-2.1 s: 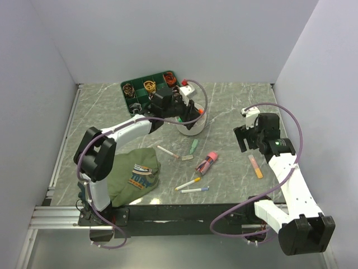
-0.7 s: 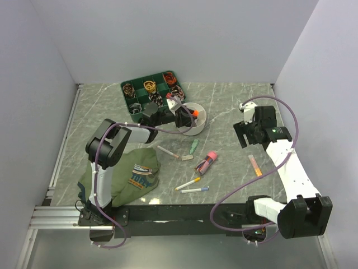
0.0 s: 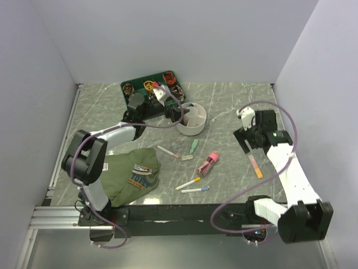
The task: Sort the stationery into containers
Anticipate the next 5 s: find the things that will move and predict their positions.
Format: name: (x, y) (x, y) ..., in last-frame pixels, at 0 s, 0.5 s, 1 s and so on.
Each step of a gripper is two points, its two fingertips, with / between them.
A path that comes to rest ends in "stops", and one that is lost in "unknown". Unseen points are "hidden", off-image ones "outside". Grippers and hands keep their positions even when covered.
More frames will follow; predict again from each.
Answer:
pink and orange highlighter: (256, 166) (256, 166) (255, 166) (252, 165) (250, 163) hidden hidden hidden (230, 133) (197, 110) (182, 110)
robot's left gripper: (181, 95)/(189, 110) (165, 103)/(176, 116) (165, 105)/(176, 116) (165, 105)/(176, 116) (164, 106)/(175, 117) (164, 106)/(176, 116) (167, 108)/(178, 118) (167, 107)/(178, 118) (150, 98)/(165, 108) (134, 98)/(152, 106) (132, 104)/(150, 111)
robot's right gripper: (245, 146)/(261, 136) (258, 176)/(262, 169) (270, 176)/(271, 175) (252, 169)/(253, 168) (242, 158)/(248, 149) (244, 172)/(245, 160) (244, 170)/(244, 159) (242, 167)/(242, 164) (224, 122)/(226, 119) (187, 105)/(190, 102) (175, 103)/(178, 101)

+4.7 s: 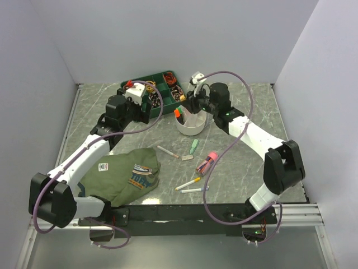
pink and orange highlighter: (187, 107) (179, 112) (179, 113) (179, 114) (180, 115) (180, 116) (180, 117) (180, 117) (180, 118) (182, 120) (183, 120)
robot's left gripper: (132, 101)/(151, 109) (132, 104)/(150, 112) (131, 104)/(150, 112) (131, 111)/(149, 120) (147, 112)/(161, 121) (171, 95)/(184, 102) (172, 102)/(180, 105) (177, 108)/(179, 108) (178, 109)/(180, 110) (173, 110)/(184, 115) (155, 116)/(169, 128)
robot's right gripper: (181, 102)/(184, 100) (173, 107)/(176, 104) (174, 110)/(176, 107) (177, 111)/(184, 104) (185, 112)/(193, 104) (199, 111)/(208, 105) (202, 110)/(211, 104) (203, 112)/(211, 106) (202, 113)/(211, 107) (203, 116)/(211, 111) (203, 119)/(211, 113)

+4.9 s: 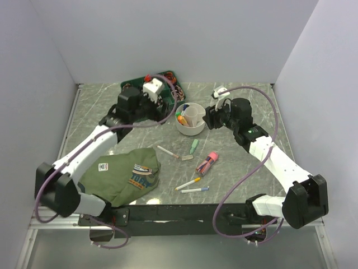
white marker with peach cap: (168, 152) (168, 152) (168, 152) hidden (167, 154) (184, 125) (203, 104) (206, 108) (204, 114) (202, 117) (201, 119)
robot's left gripper: (156, 102)/(171, 112) (159, 149)/(162, 161) (171, 146)/(169, 155) (174, 154)/(172, 159) (175, 156)/(175, 158) (190, 132)/(190, 132) (210, 102)/(210, 102) (212, 104)/(212, 104) (208, 106)/(208, 110) (196, 106)/(197, 116) (178, 162)/(181, 170)
robot's right gripper: (203, 117)/(212, 112) (204, 125)/(213, 119) (209, 129)/(217, 123) (211, 127)/(220, 122) (212, 127)/(220, 122) (213, 127)/(221, 123) (216, 126)/(224, 122) (220, 128)/(228, 124) (219, 130)/(226, 126) (219, 127)/(226, 123) (219, 130)/(232, 125)

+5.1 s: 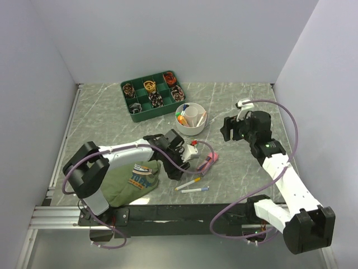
white marker with yellow cap: (187, 184) (187, 184) (188, 183) (186, 174) (197, 129) (202, 112) (204, 112) (200, 117) stops
robot's left gripper: (177, 171)/(180, 179) (191, 175)/(194, 183) (196, 176)/(198, 180) (193, 175)/(193, 175) (211, 112)/(211, 112) (209, 105)/(209, 105) (210, 106)/(210, 106) (205, 106)/(206, 112) (199, 119)/(201, 129) (190, 176)/(192, 186) (197, 182)/(199, 191)
robot's right gripper: (221, 129)/(235, 125) (229, 133)/(244, 131) (229, 136)/(244, 134) (229, 136)/(243, 134) (230, 131)/(245, 129) (233, 125)/(247, 123) (233, 124)/(246, 122) (231, 121)/(245, 119) (232, 120)/(245, 118) (232, 120)/(246, 117) (233, 126)/(246, 124)

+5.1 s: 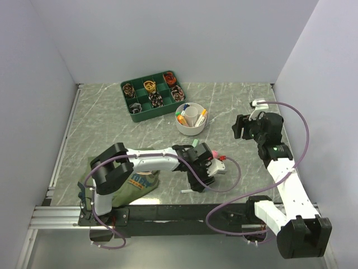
white marker with blue cap: (195, 190) (195, 190) (195, 190) (195, 189) hidden hidden (198, 108) (207, 109) (204, 115) (202, 120) (201, 122)
robot's left gripper: (200, 183)/(202, 192) (203, 185)/(205, 193) (208, 186)/(209, 189) (204, 186)/(205, 190) (204, 187)/(204, 187) (213, 131)/(213, 131) (210, 103)/(210, 103) (218, 104)/(218, 104) (214, 112)/(214, 112) (208, 115)/(209, 118) (204, 106)/(206, 114)
robot's right gripper: (233, 126)/(247, 124) (233, 127)/(247, 125) (232, 128)/(246, 125) (232, 128)/(246, 125) (232, 128)/(245, 125) (233, 120)/(246, 118) (234, 117)/(248, 115) (237, 117)/(251, 114) (236, 119)/(250, 117) (234, 121)/(248, 119) (234, 120)/(247, 118)

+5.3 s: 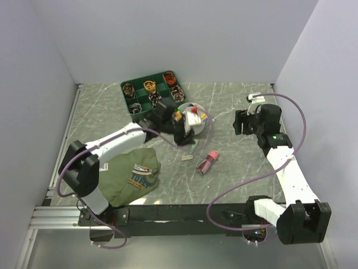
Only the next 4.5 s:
robot's left gripper: (194, 133)/(195, 143) (180, 147)/(183, 155) (183, 148)/(187, 157) (186, 154)/(189, 163) (187, 160)/(187, 160) (203, 100)/(203, 101) (206, 108)/(207, 109) (203, 100)/(206, 106) (192, 104)/(197, 113) (188, 147)/(193, 155)
robot's right gripper: (234, 124)/(247, 121) (232, 130)/(245, 126) (231, 138)/(244, 133) (231, 138)/(244, 133) (231, 140)/(243, 135) (230, 138)/(243, 134) (231, 138)/(244, 133) (231, 141)/(243, 136) stops

